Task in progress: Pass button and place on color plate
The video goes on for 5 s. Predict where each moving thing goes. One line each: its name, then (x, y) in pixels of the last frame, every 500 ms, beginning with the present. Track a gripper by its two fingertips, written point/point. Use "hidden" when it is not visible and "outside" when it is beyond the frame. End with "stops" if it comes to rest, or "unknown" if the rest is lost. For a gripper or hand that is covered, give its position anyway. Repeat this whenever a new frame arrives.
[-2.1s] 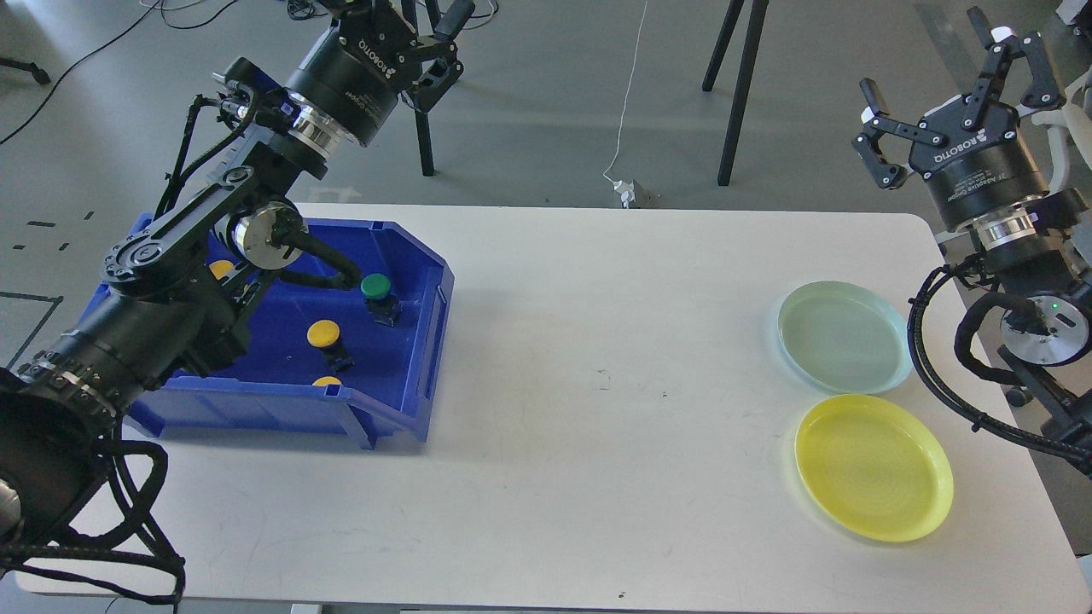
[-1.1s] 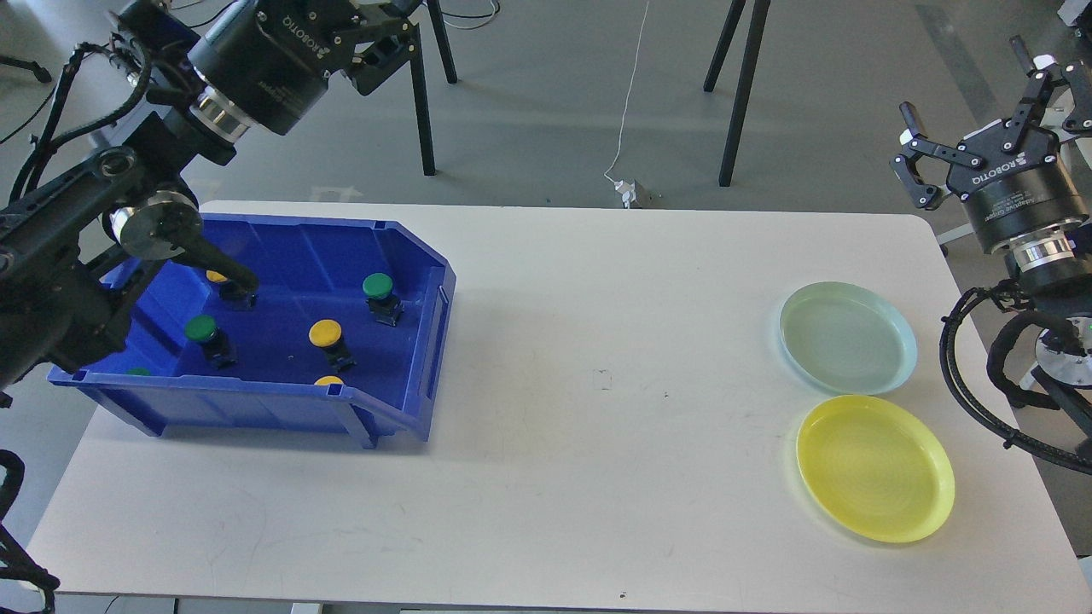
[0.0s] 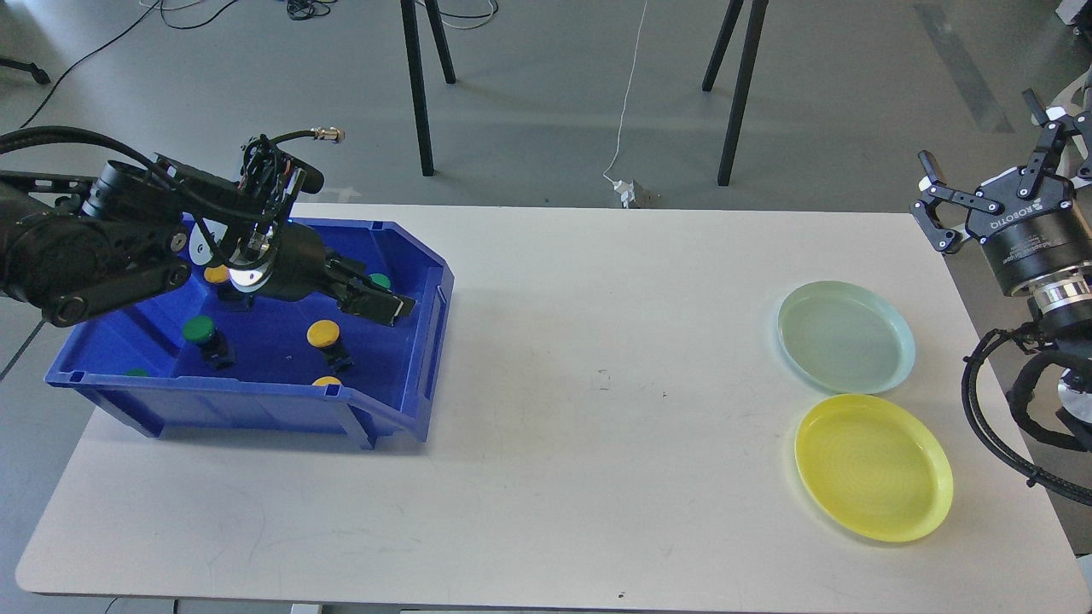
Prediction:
yellow push button: (329, 345) (329, 345) (329, 345) (329, 345) (329, 345) (333, 343) (341, 289) (436, 231) (607, 214) (682, 208) (682, 208)
robot's left gripper: (396, 306)/(349, 276) (368, 330)/(320, 303) (349, 335)/(299, 309) (346, 337)/(300, 313) (339, 341)/(308, 325) (328, 336)/(320, 331) (316, 292)/(314, 290) (492, 89)/(490, 90) (660, 201)/(657, 203) stops
robot's right gripper: (1026, 96)/(929, 151) (1022, 120)/(928, 173) (1023, 124)/(929, 177) (1022, 138)/(930, 190) (1021, 145)/(930, 196) (1021, 150)/(930, 201) (1031, 157)/(939, 206) (908, 176)/(840, 238) (843, 169)/(784, 238) (765, 175)/(716, 243) (747, 162)/(697, 225)

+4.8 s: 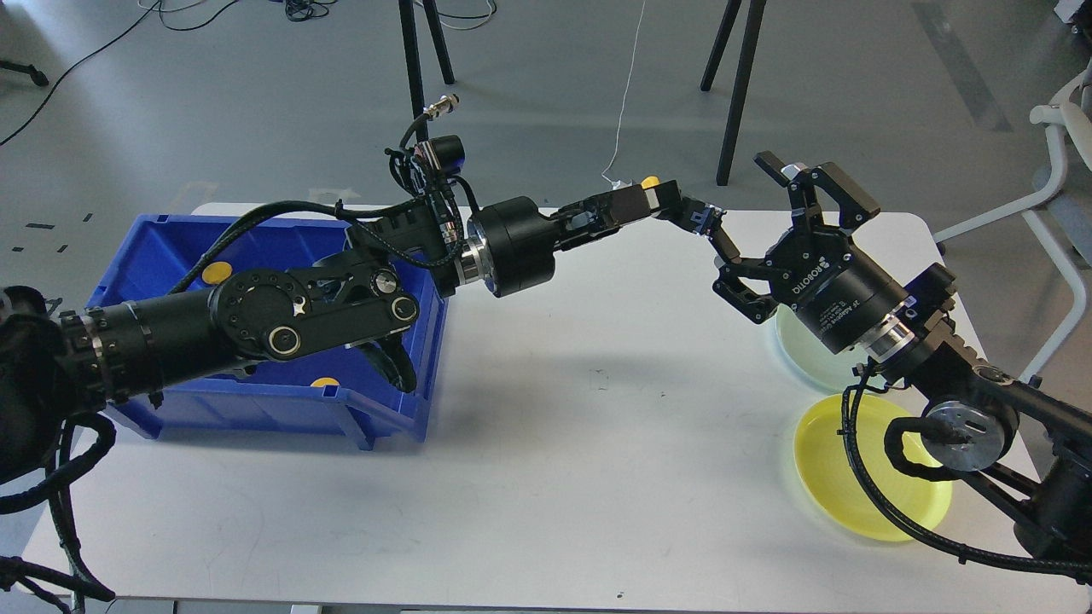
yellow push button: (682, 208) (682, 208) (682, 209) (682, 212) (684, 213) (682, 211) (682, 210) (689, 212) (740, 256) (893, 406) (881, 459)
robot's left gripper: (659, 206)/(656, 208) (659, 207)/(656, 208) (658, 207)/(655, 208) (660, 208)/(656, 210) (660, 207)/(657, 209) (660, 207)/(657, 208) (660, 207)/(657, 209) (670, 200)/(640, 214) (664, 164)/(628, 194) (449, 110)/(424, 139) (271, 279)/(218, 264)
robot's right gripper: (752, 160)/(702, 223) (748, 169)/(699, 231) (746, 191)/(700, 252) (696, 193)/(671, 225) (694, 192)/(679, 212) (707, 189)/(674, 233) (688, 193)/(669, 218) (686, 197)/(686, 197) (779, 242)/(779, 242) (942, 420)/(925, 438) (943, 415)/(907, 449)

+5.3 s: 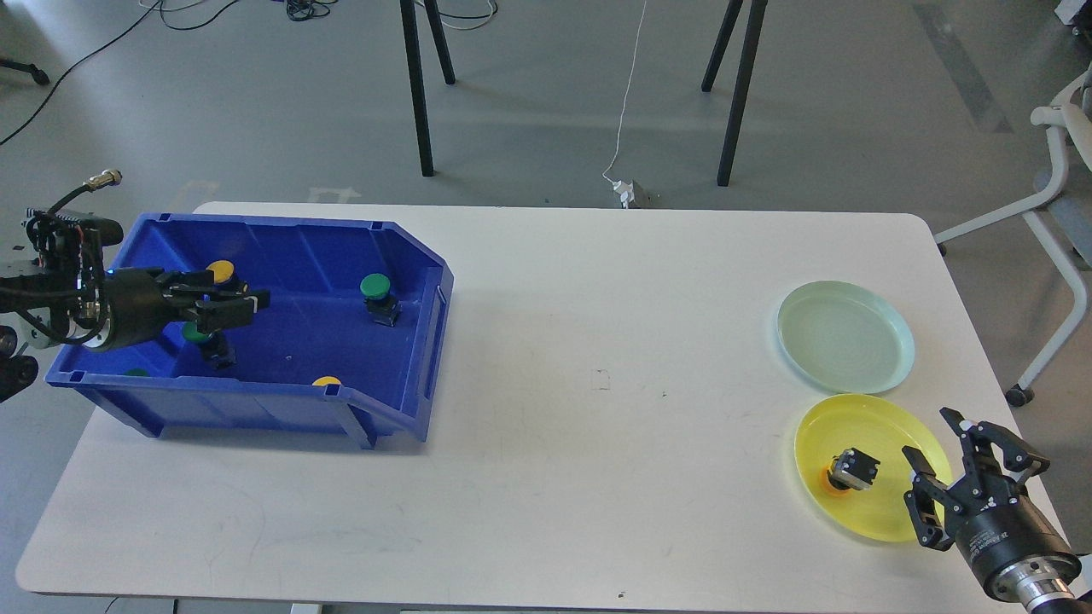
yellow push button: (850, 471) (842, 448) stops
green push button: (208, 341) (208, 341) (208, 341) (208, 341) (209, 341) (212, 342) (216, 344) (245, 306) (404, 234) (604, 197) (628, 215)
robot's left gripper: (252, 300)/(198, 285) (243, 316)/(187, 301) (231, 324)/(174, 310) (225, 330)/(167, 317) (224, 333)/(167, 320) (224, 334)/(178, 324) (213, 338)/(190, 333) (215, 316)/(212, 315) (333, 207)/(330, 206) (586, 195)/(583, 197) (595, 209)/(593, 211)
robot's right gripper: (945, 411)/(908, 446) (949, 409)/(908, 445) outside/(1040, 222) outside/(1038, 228) outside/(1038, 232) outside/(1035, 238) outside/(1034, 241) outside/(1034, 244) (1052, 244)/(955, 285) (827, 205)/(764, 260) (705, 202)/(657, 260)

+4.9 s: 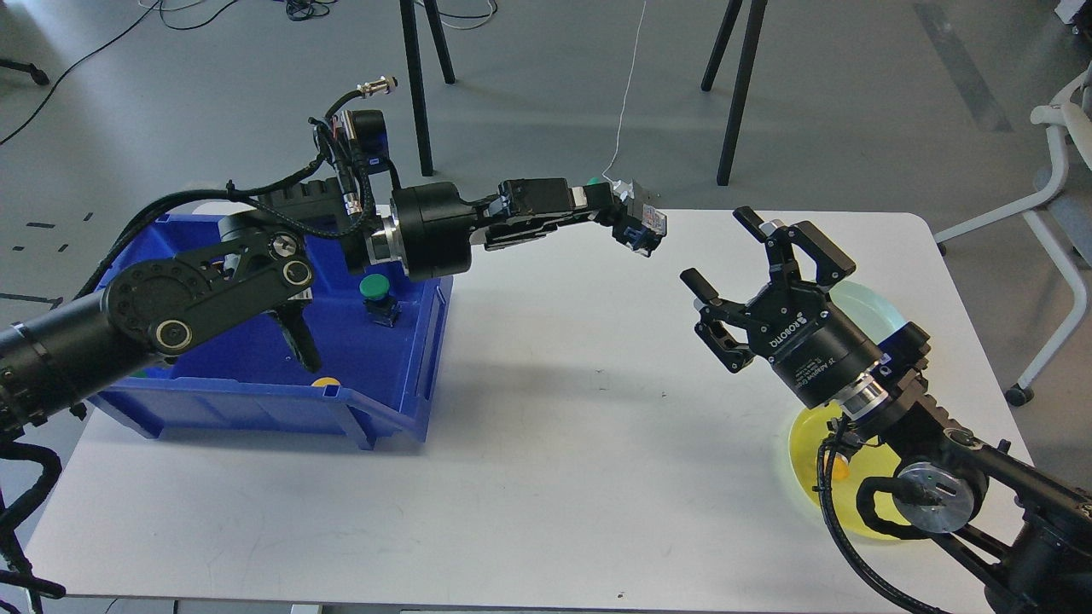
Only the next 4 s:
green push button: (628, 215) (628, 215) (621, 217) (640, 211) (749, 218) (924, 305) (886, 331) hidden hidden
robot's left gripper: (595, 209)/(593, 211) (596, 211)/(594, 213) (588, 207)/(586, 210) (600, 193)/(579, 219) (590, 172)/(570, 210) (590, 172)/(570, 210) (589, 168)/(569, 208) (507, 62)/(519, 133) unknown
robot's right gripper: (722, 210)/(674, 268) (661, 198)/(612, 256) (623, 216)/(613, 228) (636, 210)/(636, 210) (810, 210)/(809, 210) (952, 298)/(921, 315) (920, 297)/(883, 323) (865, 124)/(823, 174) unknown

